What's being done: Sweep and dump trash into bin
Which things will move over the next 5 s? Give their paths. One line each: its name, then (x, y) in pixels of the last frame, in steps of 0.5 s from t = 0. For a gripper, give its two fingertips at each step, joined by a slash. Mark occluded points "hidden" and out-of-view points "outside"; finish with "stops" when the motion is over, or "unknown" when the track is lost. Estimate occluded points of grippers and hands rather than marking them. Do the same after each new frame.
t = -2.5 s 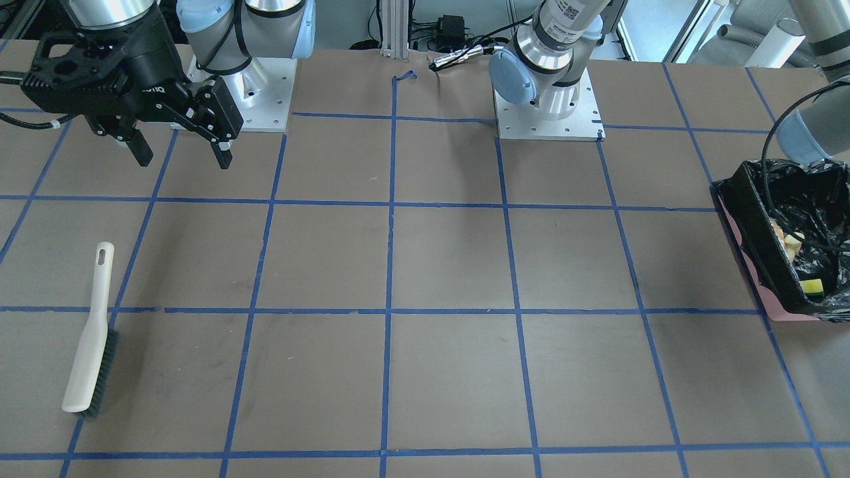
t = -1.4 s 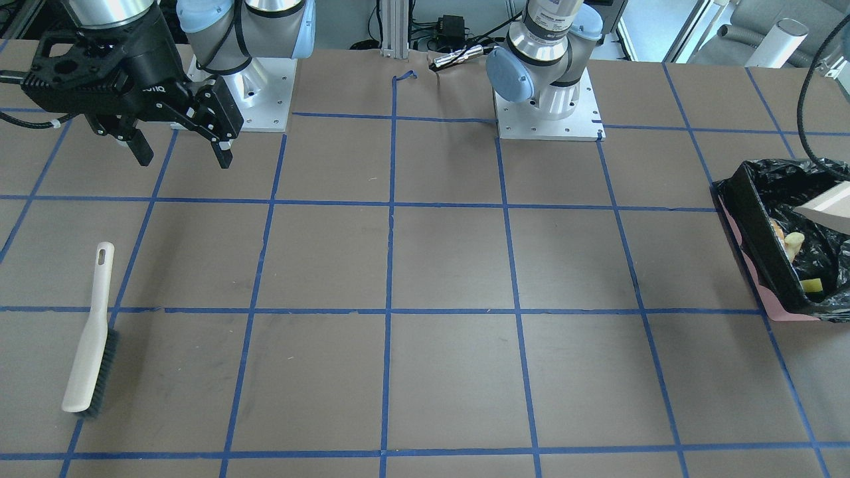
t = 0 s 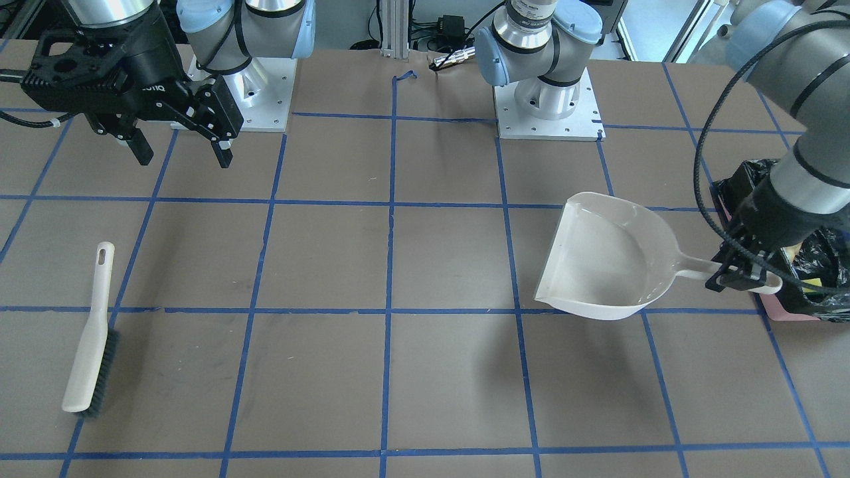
white plastic dustpan: (620, 258) (596, 286) (572, 315) (566, 340) (564, 362) (560, 371) (557, 376) (555, 379) stops
robot's left gripper: (711, 272)/(710, 289) (658, 297)/(658, 315) (651, 321)/(651, 340) (655, 352)/(655, 371) (643, 365)/(644, 384) (639, 372)/(640, 391) (635, 378)/(636, 398) (637, 382)/(638, 401) (638, 388)/(638, 408) (634, 388)/(634, 407) (633, 380)/(634, 413)

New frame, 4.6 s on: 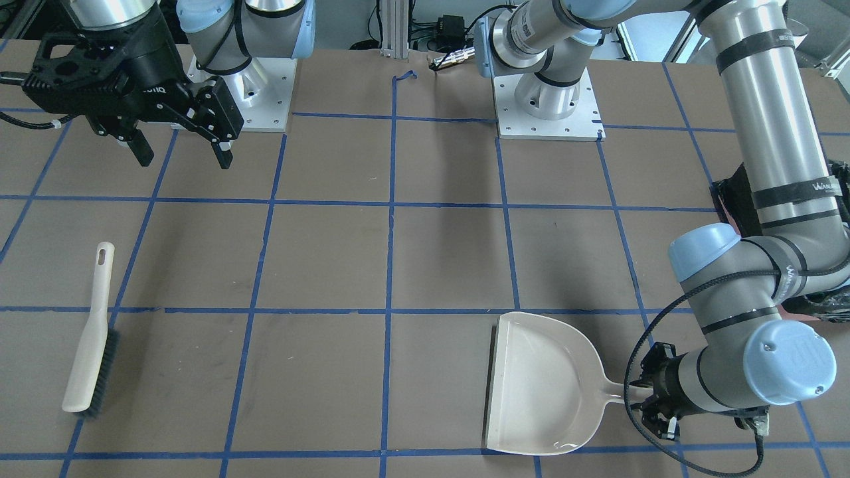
robot's left gripper: (634, 387)/(634, 407) (632, 380)/(633, 413) (631, 360)/(629, 413) (642, 351)/(619, 397) (666, 308)/(621, 332) (670, 226)/(614, 235) (651, 201)/(596, 208) (645, 186)/(587, 189) (633, 181)/(571, 182) (611, 181)/(549, 182) (611, 178)/(548, 179)
robot's right gripper: (226, 165)/(153, 162) (224, 165)/(150, 161) (225, 163)/(153, 160) (225, 158)/(152, 154) (227, 128)/(155, 124) (230, 103)/(159, 99) stops

